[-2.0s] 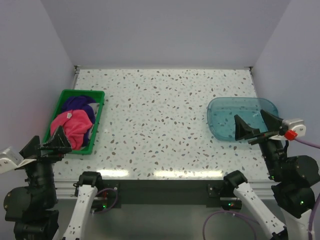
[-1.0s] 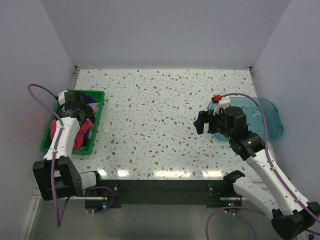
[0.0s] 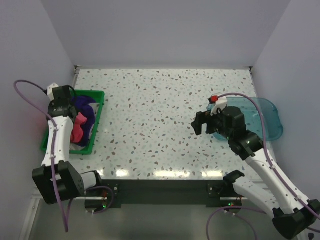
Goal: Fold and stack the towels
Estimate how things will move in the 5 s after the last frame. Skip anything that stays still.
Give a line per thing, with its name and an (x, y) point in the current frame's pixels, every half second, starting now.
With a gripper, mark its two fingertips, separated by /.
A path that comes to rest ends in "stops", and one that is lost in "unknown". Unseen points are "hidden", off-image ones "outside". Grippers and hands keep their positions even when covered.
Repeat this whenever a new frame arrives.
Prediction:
pink towel: (69, 125) (77, 80) (119, 105) (161, 130) (182, 143) (181, 142) (181, 137) (178, 107) (175, 94) (174, 102) (177, 130)
robot's left gripper: (71, 114)/(71, 114) (82, 59)/(82, 59) (163, 104)/(165, 105) (157, 122)/(170, 125) (157, 103)/(168, 101) (160, 109)/(168, 108) (160, 110)/(160, 110) (152, 64)/(152, 64) (138, 54)/(138, 54) (138, 47)/(138, 47) (130, 86)/(138, 86)
robot's right gripper: (191, 123)/(208, 117) (193, 118)/(210, 111) (199, 116)/(217, 109) (195, 114)/(212, 110) (180, 112)/(192, 111) (180, 110)/(189, 111) (183, 110)/(183, 110) (192, 68)/(192, 68) (206, 58)/(206, 58) (198, 53)/(198, 53) (175, 85)/(183, 85)

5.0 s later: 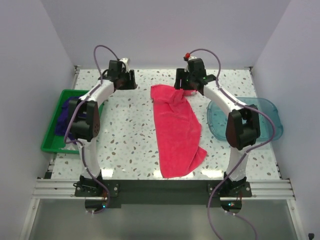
pink towel: (177, 132) (178, 127) (178, 127) (168, 129) (163, 130) (160, 130) (160, 131) (161, 134) (162, 137) (163, 140) (161, 141)
robot's left gripper: (128, 87)/(137, 87) (155, 104)/(165, 106) (166, 130)/(169, 131) (150, 135)/(155, 136) (135, 132)/(148, 134) (132, 123)/(147, 124) (129, 123)/(144, 125) (135, 113)/(149, 115) (145, 101)/(151, 102) (137, 117)/(142, 117) (127, 113)/(139, 112)
robot's right gripper: (175, 86)/(184, 86) (191, 111)/(199, 110) (197, 132)/(203, 132) (192, 142)/(197, 141) (188, 152)/(191, 151) (179, 154)/(182, 153) (187, 163)/(189, 163) (194, 161)/(197, 161) (186, 124)/(188, 124) (181, 102)/(184, 102) (173, 97)/(177, 95)

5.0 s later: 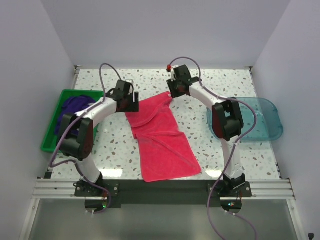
pink towel: (161, 142) (161, 142) (161, 142) (161, 141) (161, 141) (159, 128) (158, 115) (157, 106) (158, 114) (159, 125) (159, 126)
robot's left gripper: (126, 111)/(138, 110) (121, 109)/(132, 108) (123, 108)/(132, 108) (126, 107)/(131, 107) (126, 107)/(132, 107) (126, 107)/(126, 107) (126, 76)/(126, 76) (123, 65)/(123, 65) (127, 80)/(127, 80) (128, 111)/(128, 111) (128, 117)/(128, 117)
robot's right gripper: (172, 96)/(176, 94) (166, 94)/(171, 91) (165, 94)/(170, 91) (165, 93)/(166, 92) (166, 92)/(166, 92) (166, 92)/(166, 92) (172, 77)/(172, 77) (174, 54)/(174, 54) (182, 72)/(182, 72) (185, 106)/(185, 106) (185, 115)/(185, 115)

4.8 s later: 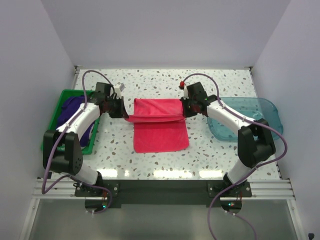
pink towel: (159, 125) (159, 126) (160, 126) (161, 127) (162, 127) (162, 127) (162, 128) (162, 128) (161, 128) (159, 121) (158, 116)
robot's left gripper: (128, 117)/(128, 117) (128, 118)/(128, 118) (131, 133)/(131, 133) (128, 143)/(133, 142) (125, 143)/(137, 141) (137, 113)/(144, 112) (141, 131)/(148, 131) (140, 134)/(146, 133) (140, 131)/(147, 130) (141, 118)/(148, 117) (128, 118)/(141, 116)
robot's right gripper: (184, 115)/(184, 115) (186, 112)/(186, 111) (187, 122)/(187, 122) (189, 131)/(190, 131) (190, 141)/(198, 140) (175, 124)/(181, 123) (174, 136)/(178, 134) (178, 148)/(182, 146) (178, 131)/(183, 129) (172, 118)/(176, 117) (176, 116)/(190, 116)

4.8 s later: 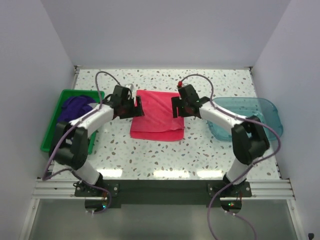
robot's left gripper: (132, 117)/(144, 115) (128, 130)/(137, 129) (129, 130)/(137, 128) (129, 129)/(138, 127) (131, 129)/(137, 127) (131, 128)/(135, 127) (131, 128)/(135, 127) (133, 125)/(133, 125) (132, 121)/(133, 121) (131, 131)/(131, 131) (131, 135)/(131, 135)
robot's right gripper: (174, 115)/(185, 114) (181, 126)/(190, 129) (181, 125)/(188, 129) (181, 127)/(185, 129) (183, 128)/(183, 128) (182, 127)/(183, 127) (182, 127)/(182, 127) (183, 127)/(183, 128) (183, 125)/(183, 126) (182, 135)/(182, 135) (182, 138)/(183, 138)

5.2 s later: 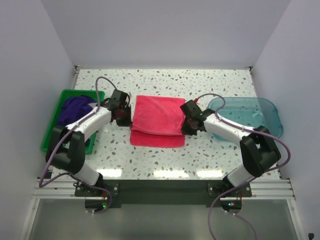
pink towel: (158, 121) (159, 125) (160, 123) (161, 122) (162, 122) (162, 123) (162, 125) (163, 126) (163, 126) stops
robot's left gripper: (132, 126)/(132, 126) (130, 137)/(130, 137) (130, 142)/(130, 142) (134, 136)/(135, 136) (133, 138)/(134, 138) (133, 122)/(133, 122) (133, 143)/(133, 143) (134, 146)/(134, 146) (134, 140)/(135, 140) (137, 147)/(138, 147) (134, 149)/(140, 148)
robot's right gripper: (183, 133)/(184, 133) (184, 141)/(184, 141) (183, 145)/(183, 145) (186, 138)/(186, 138) (190, 138)/(190, 138) (192, 122)/(192, 122) (192, 140)/(192, 140) (191, 143)/(191, 143) (193, 133)/(193, 133) (195, 141)/(195, 141) (196, 141)/(198, 141)

